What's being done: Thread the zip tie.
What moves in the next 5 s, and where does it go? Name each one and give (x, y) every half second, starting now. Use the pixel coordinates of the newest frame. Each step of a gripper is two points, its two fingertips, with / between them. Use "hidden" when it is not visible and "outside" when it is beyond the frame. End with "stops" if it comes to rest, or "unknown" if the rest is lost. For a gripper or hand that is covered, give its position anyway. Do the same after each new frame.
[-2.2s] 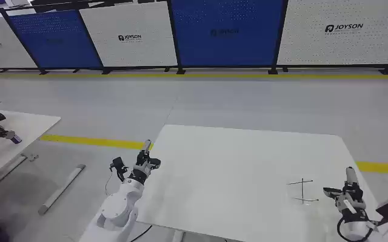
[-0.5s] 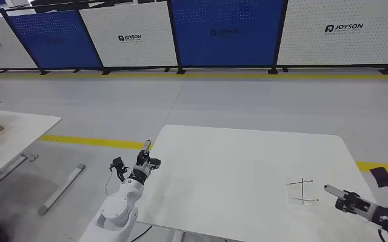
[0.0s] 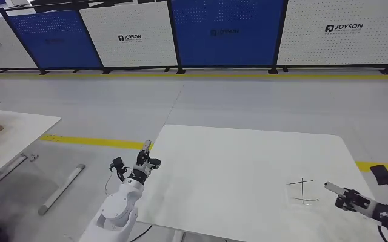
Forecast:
robot's right gripper: (326, 184)/(336, 198) (307, 192)/(330, 207) (308, 190)/(331, 206) (306, 195)/(336, 209) (307, 193)/(336, 208) (303, 189)/(334, 204) (303, 186)/(334, 203) (310, 194)/(322, 201) (312, 197)/(317, 200) (315, 198)/(316, 198) (318, 196)/(318, 196)

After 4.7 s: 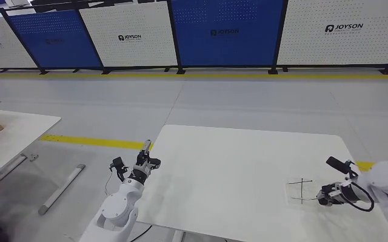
black zip tie: (305, 199) (302, 196) (300, 193) (297, 191) (288, 189) (283, 188) (275, 187) (266, 184) (260, 182) (256, 177) (253, 170)
robot's right gripper: (317, 197)/(317, 198) (322, 200)/(323, 200) (321, 198)/(321, 198) (311, 190)/(311, 190) (305, 189)/(305, 189) (296, 186)/(296, 186) (289, 186)/(289, 186) (280, 183)/(280, 183) (269, 178)/(269, 178) (269, 168)/(269, 168) (264, 162)/(264, 162)

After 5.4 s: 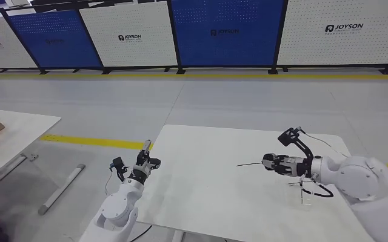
black zip tie: (251, 164) (247, 158) (246, 153) (243, 154) (240, 156) (238, 159) (236, 159) (234, 160) (233, 162) stops
robot's left gripper: (156, 158)/(148, 138) (156, 158)/(148, 138) (156, 158)/(148, 138) (156, 158)/(148, 138) (156, 158)/(148, 138) (156, 158)/(148, 138) (156, 158)/(148, 138) (156, 158)/(148, 138) (156, 158)/(148, 138) (176, 172)/(174, 147) (187, 178)/(185, 151)
robot's right gripper: (262, 161)/(262, 161) (256, 155)/(257, 154) (255, 150)/(256, 150) (248, 155)/(249, 154) (246, 154)/(246, 154) (239, 158)/(239, 157) (241, 153)/(241, 153) (239, 161)/(239, 161) stops

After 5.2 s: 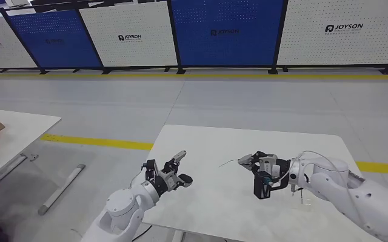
black zip tie: (230, 161) (218, 155) (216, 156) (212, 158) (212, 158) (212, 158) (212, 158) (212, 158) (211, 159) (209, 159) (208, 158)
robot's left gripper: (190, 176)/(184, 148) (201, 179)/(192, 148) (204, 178)/(193, 146) (205, 173)/(193, 142) (211, 173)/(197, 141) (214, 174)/(202, 143) (214, 165)/(206, 146) (213, 160)/(209, 151) (212, 157)/(212, 157) (210, 156)/(210, 156) (206, 153)/(206, 153)
robot's right gripper: (238, 159)/(238, 159) (223, 154)/(223, 154) (221, 156)/(221, 155) (218, 157)/(218, 156) (218, 157)/(218, 156) (218, 157)/(218, 156) (218, 157)/(218, 156) (218, 157)/(218, 156) (218, 157)/(218, 156) (220, 158)/(220, 155) (234, 178)/(246, 139)

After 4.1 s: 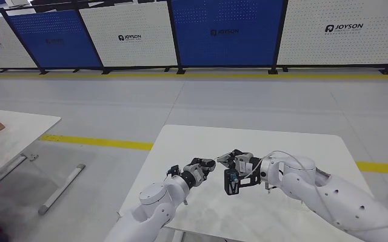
black zip tie: (211, 159) (209, 158) (207, 158) (205, 157) (204, 159) (204, 160) (204, 160) (205, 161) (210, 163) (212, 164) (218, 164)
robot's left gripper: (212, 157)/(212, 157) (210, 156)/(210, 155) (206, 154)/(206, 153) (203, 151)/(203, 151) (205, 156)/(205, 156) (205, 156)/(205, 156) (205, 156)/(205, 156) (205, 156)/(205, 156) (211, 160)/(211, 159) (212, 159)/(212, 159) (217, 160)/(217, 160)
robot's right gripper: (218, 157)/(218, 156) (222, 163)/(222, 151) (235, 178)/(247, 138) (232, 181)/(246, 141) (232, 167)/(249, 142) (231, 165)/(248, 144) (238, 167)/(247, 164) (241, 166)/(246, 169) (241, 167)/(244, 178) (240, 167)/(244, 179) (235, 167)/(238, 181)

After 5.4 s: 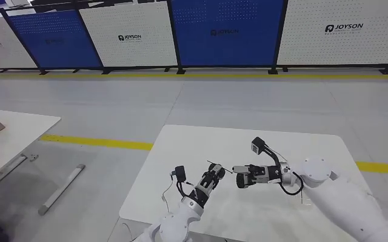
robot's left gripper: (221, 162)/(221, 162) (222, 163)/(222, 162) (224, 163)/(224, 163) (223, 162)/(223, 162) (222, 168)/(222, 157) (222, 173)/(220, 155) (221, 171)/(219, 153) (222, 171)/(220, 155) (224, 165)/(224, 161) stops
robot's right gripper: (233, 168)/(236, 181) (233, 164)/(235, 177) (233, 166)/(234, 178) (230, 173)/(230, 173) (230, 174)/(230, 174) (233, 176)/(233, 176) stops

